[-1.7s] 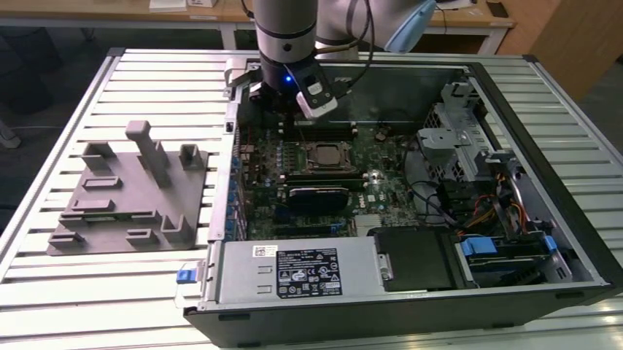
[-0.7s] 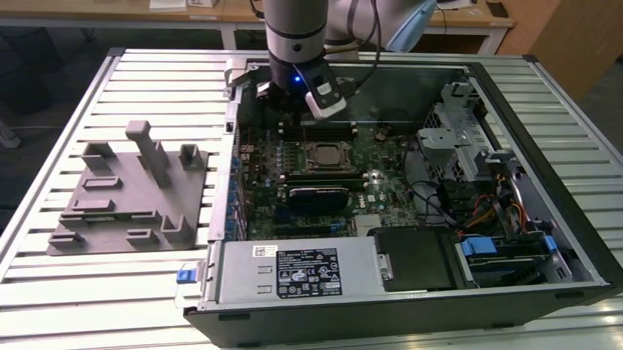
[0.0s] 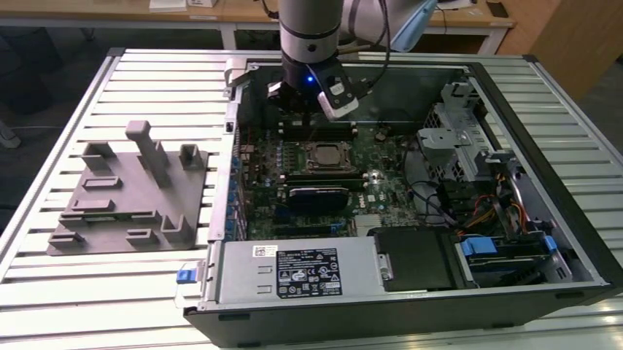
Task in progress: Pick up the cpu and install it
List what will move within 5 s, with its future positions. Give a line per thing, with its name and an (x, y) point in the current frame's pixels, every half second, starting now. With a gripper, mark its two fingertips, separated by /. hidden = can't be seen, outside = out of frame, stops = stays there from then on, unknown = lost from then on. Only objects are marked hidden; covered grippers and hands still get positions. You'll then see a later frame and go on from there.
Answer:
metal CPU socket lever: (309, 131) (316, 134) (321, 136) stops
gripper: (305, 127)/(305, 127) (310, 127)/(310, 127) (310, 127)/(310, 127) (311, 127)/(310, 127) (312, 128)/(312, 128) (314, 129)/(313, 129) (314, 129)/(314, 129) (315, 131)/(314, 131) (317, 133)/(317, 133) (320, 134)/(320, 134) (323, 134)/(323, 134)

